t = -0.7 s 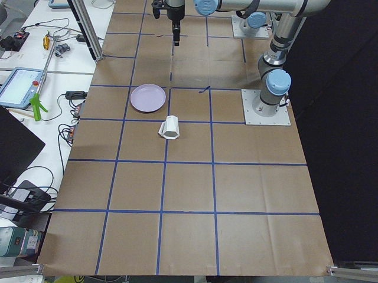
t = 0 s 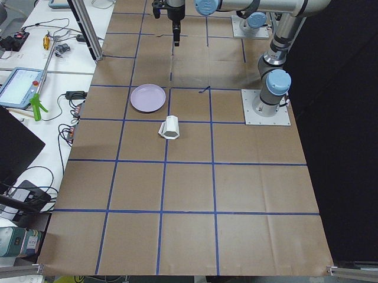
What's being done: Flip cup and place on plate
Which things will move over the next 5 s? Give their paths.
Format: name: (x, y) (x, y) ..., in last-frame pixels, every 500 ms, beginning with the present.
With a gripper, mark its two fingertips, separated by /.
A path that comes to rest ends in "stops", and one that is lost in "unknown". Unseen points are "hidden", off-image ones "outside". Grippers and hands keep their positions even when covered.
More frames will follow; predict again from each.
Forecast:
white faceted cup: (169, 128) (169, 128) (169, 128) (169, 128) (169, 128) (169, 128) (169, 128) (169, 128) (169, 127) (163, 117) (155, 105)
black robot gripper: (177, 46)/(177, 42) (176, 69)/(176, 64) (176, 91)/(176, 87) (176, 114)/(176, 109) (174, 122)/(174, 124) (171, 130)/(171, 138) (173, 127)/(172, 136) (174, 123)/(174, 132) (173, 126)/(173, 130) (167, 113)/(167, 117) (160, 97)/(159, 102)

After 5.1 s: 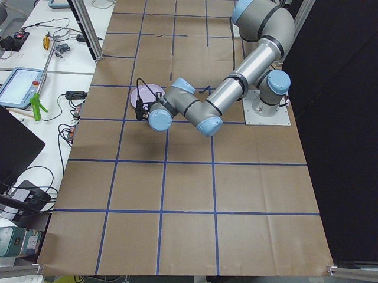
white faceted cup: (154, 103) (150, 98) (146, 94) (142, 89) (144, 90) (147, 92) stops
black robot gripper: (158, 94)/(158, 99) (154, 90)/(153, 92) (150, 85)/(149, 86) (146, 81)/(145, 79) (147, 83)/(146, 80) (148, 85)/(148, 82) (155, 73)/(153, 69) (161, 62)/(159, 57) (165, 56)/(164, 51) (170, 50)/(168, 45) (174, 45)/(172, 41)

